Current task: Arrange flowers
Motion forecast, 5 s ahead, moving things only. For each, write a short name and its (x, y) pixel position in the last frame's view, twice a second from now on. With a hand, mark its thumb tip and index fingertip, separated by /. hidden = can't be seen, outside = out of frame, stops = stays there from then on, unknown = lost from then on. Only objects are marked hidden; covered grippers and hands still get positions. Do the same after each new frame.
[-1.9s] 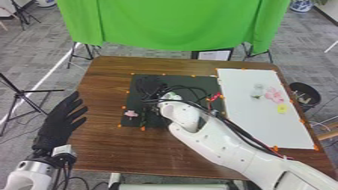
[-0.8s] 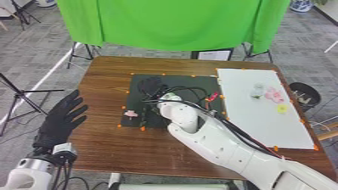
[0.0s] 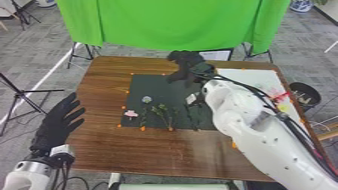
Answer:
yellow flower: (283, 108) (283, 108) (281, 108) (280, 108) hidden hidden hidden (163, 104) (161, 105) (159, 107) (159, 107)
right hand: (167, 80)/(168, 58) (236, 100)/(244, 84) (276, 115)/(287, 102) (277, 111)/(286, 105) (279, 113)/(281, 107) (231, 95)/(235, 90) (199, 99)/(199, 93) (167, 102)/(164, 96) (159, 104)/(156, 98) (159, 103)/(156, 98) (169, 91)/(169, 76)

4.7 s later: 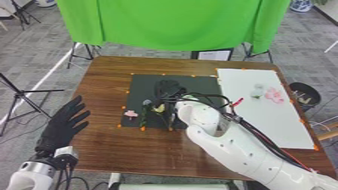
pale blue flower: (257, 94) (257, 94) hidden hidden hidden (189, 87) (183, 96) (177, 103) (173, 105) stops
right hand: (159, 103)/(157, 97) (176, 83)/(177, 61) (234, 89)/(244, 68) (250, 100)/(258, 88) (231, 99)/(236, 91) (198, 92)/(202, 84) (180, 99)/(182, 91) (173, 106)/(175, 98) (172, 100)/(176, 89) (212, 90)/(223, 73) (266, 91)/(279, 76)

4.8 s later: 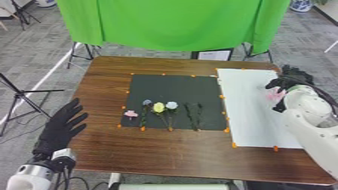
large pink flower: (274, 96) (273, 98) (252, 93) (218, 86) (208, 91) (197, 96) (193, 98) stops
right hand: (265, 88)/(283, 70) (266, 97)/(274, 86) (249, 96)/(252, 89) (218, 89)/(221, 82) (207, 92)/(210, 85) (196, 96)/(198, 89) (199, 94)/(203, 85) (236, 89)/(240, 81) (254, 92)/(255, 85) (253, 94)/(255, 88) (242, 97)/(245, 91)

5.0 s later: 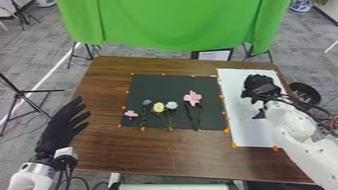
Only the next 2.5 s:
round white flower: hidden (216, 109) (211, 112) (209, 114) stops
left hand: (89, 123)/(90, 112) (89, 123)/(90, 112) (88, 124)/(89, 113) (88, 121)/(87, 110) (90, 117)/(87, 105) (93, 116)/(89, 105)
right hand: (242, 97)/(245, 91) (214, 113)/(215, 105) (210, 116)/(212, 105) (232, 106)/(234, 93) (258, 94)/(261, 82) (245, 103)/(248, 92)

